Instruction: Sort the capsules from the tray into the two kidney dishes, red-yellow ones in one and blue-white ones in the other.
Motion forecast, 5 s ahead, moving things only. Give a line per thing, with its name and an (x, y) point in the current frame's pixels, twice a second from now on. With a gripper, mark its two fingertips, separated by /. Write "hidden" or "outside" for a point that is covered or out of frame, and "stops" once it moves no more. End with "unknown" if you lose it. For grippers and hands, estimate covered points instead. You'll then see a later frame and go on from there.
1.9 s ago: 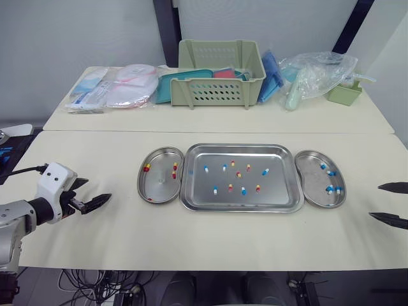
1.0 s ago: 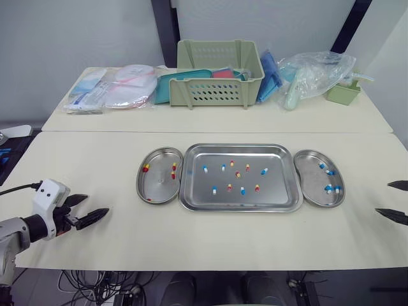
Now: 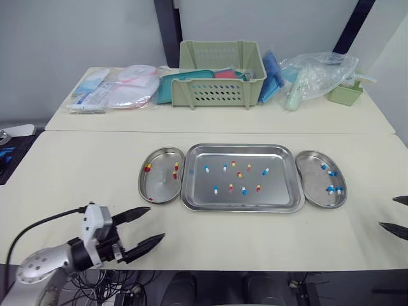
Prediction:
blue-white capsule: (215, 190) (215, 190) (215, 190) (215, 190) (215, 190) (215, 189) (215, 188) (229, 181) (295, 182) (317, 189) (317, 190)
left gripper: (151, 208)/(165, 233) (163, 209)/(178, 237) (171, 211)/(186, 240) (172, 212)/(187, 241) (175, 213)/(189, 242) (177, 210)/(192, 239) (178, 208)/(194, 236) (184, 207)/(196, 240) (193, 203)/(202, 240) (196, 200)/(205, 237) (164, 203)/(178, 234)
right gripper: (392, 199)/(378, 222) (337, 209)/(326, 239) (280, 203)/(271, 230) (237, 184)/(228, 199) (221, 183)/(210, 194) (219, 184)/(212, 193) (217, 185)/(213, 191) (230, 179)/(228, 183) (295, 180)/(293, 183) (329, 179)/(321, 182) (351, 186)/(339, 194)

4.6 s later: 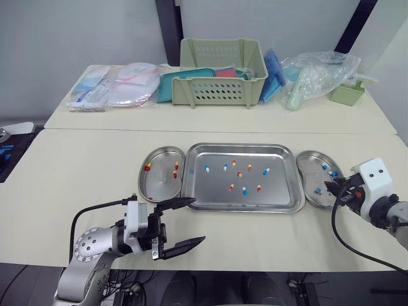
blue-white capsule: (207, 169) (207, 169) (207, 169) (207, 169) (208, 169) (208, 169) (209, 169) (207, 169) (205, 169) (203, 169) (234, 174)
left gripper: (196, 199)/(206, 237) (156, 204)/(170, 234) (116, 208)/(135, 231) (75, 213)/(99, 229) (109, 205)/(132, 223) (142, 198)/(165, 218) (176, 191)/(198, 212) (176, 189)/(198, 209) (176, 190)/(198, 211) (176, 193)/(198, 215) (181, 194)/(200, 220)
right gripper: (333, 178)/(324, 182) (355, 188)/(343, 198) (377, 198)/(362, 214) (399, 208)/(381, 229) (352, 198)/(334, 219) (304, 187)/(288, 209) (257, 176)/(242, 198) (224, 165)/(209, 173) (212, 164)/(203, 171) (205, 166)/(201, 171) (237, 170)/(232, 173)

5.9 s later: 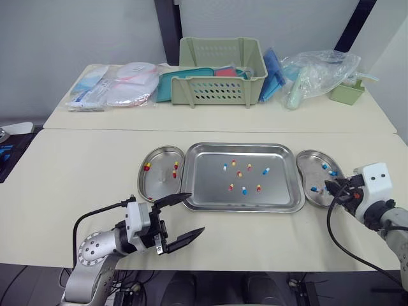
left gripper: (192, 194)/(205, 227) (176, 186)/(192, 216) (143, 181)/(164, 204) (76, 206)/(101, 221) (78, 209)/(102, 225) (105, 217)/(129, 233) (175, 178)/(199, 198) (209, 178)/(226, 189) (215, 180)/(227, 188) (221, 182)/(228, 188) (228, 184)/(229, 187)
right gripper: (335, 178)/(324, 180) (355, 189)/(340, 197) (378, 199)/(360, 212) (396, 208)/(375, 227) (381, 208)/(364, 234) (316, 198)/(305, 228) (309, 200)/(297, 229) (307, 201)/(293, 230) stops

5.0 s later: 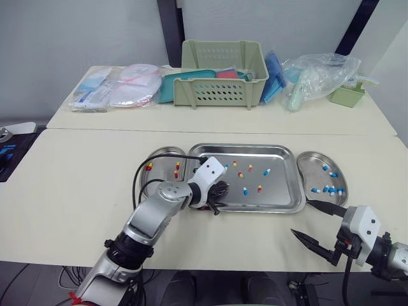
red-yellow capsule: (228, 186) (180, 175) (157, 179) (151, 187) stops
left gripper: (228, 184)/(229, 187) (180, 172)/(182, 176) (157, 175)/(160, 178) (145, 160)/(160, 170) (141, 154)/(161, 168) (140, 150)/(163, 166) (130, 153)/(153, 170) (105, 163)/(131, 176) (71, 197)/(100, 204) (112, 201)/(136, 216) (152, 206)/(172, 228)
right gripper: (306, 201)/(291, 229) (285, 200)/(280, 235) (272, 203)/(270, 239) (267, 195)/(263, 231) (267, 194)/(263, 229) (266, 193)/(263, 228) (281, 192)/(276, 226) (311, 192)/(301, 223) (374, 200)/(358, 225) (378, 205)/(361, 229) (382, 211)/(365, 234)

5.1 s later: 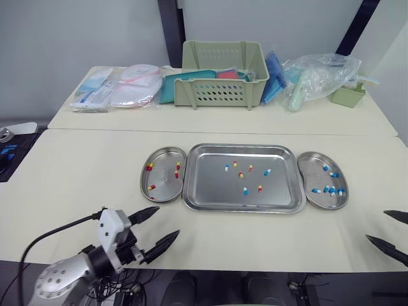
blue-white capsule: (226, 168) (226, 168) (226, 168) (226, 168) hidden hidden hidden (224, 165) (247, 168) (286, 174) (324, 179)
left gripper: (160, 207)/(180, 230) (166, 204)/(186, 227) (172, 200)/(192, 224) (178, 196)/(198, 221) (179, 197)/(200, 221) (180, 197)/(201, 221) (182, 198)/(202, 224) (184, 199)/(201, 228) (187, 198)/(202, 230) (191, 196)/(206, 229) (196, 193)/(210, 228)
right gripper: (383, 212)/(365, 235) (334, 199)/(318, 220) (285, 187)/(271, 205) (237, 175)/(224, 190) (231, 170)/(221, 182) (226, 165)/(218, 174) (225, 163)/(218, 169) (225, 163)/(221, 168) (248, 167)/(245, 170) (287, 172)/(284, 176) (325, 178)/(322, 181)

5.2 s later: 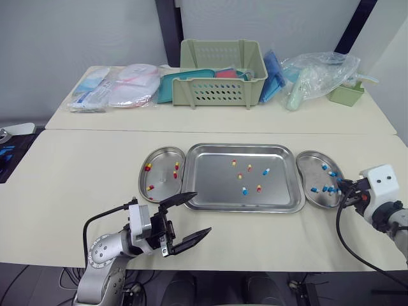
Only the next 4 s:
blue-white capsule: (325, 189) (324, 196) (331, 196) (334, 195) stops
blue-white capsule: (340, 182) (315, 169) (305, 164) stops
left gripper: (198, 193)/(212, 228) (198, 192)/(212, 227) (193, 191)/(208, 223) (161, 198)/(178, 225) (123, 207)/(143, 229) (85, 215)/(108, 233) (119, 211)/(140, 232) (154, 206)/(171, 232) (188, 201)/(203, 232)
right gripper: (340, 180)/(337, 183) (350, 174)/(326, 180) (356, 166)/(327, 177) (362, 178)/(338, 194) (370, 195)/(350, 216) (377, 212)/(362, 238) (337, 203)/(324, 224) (297, 194)/(286, 211) (258, 185)/(248, 197)

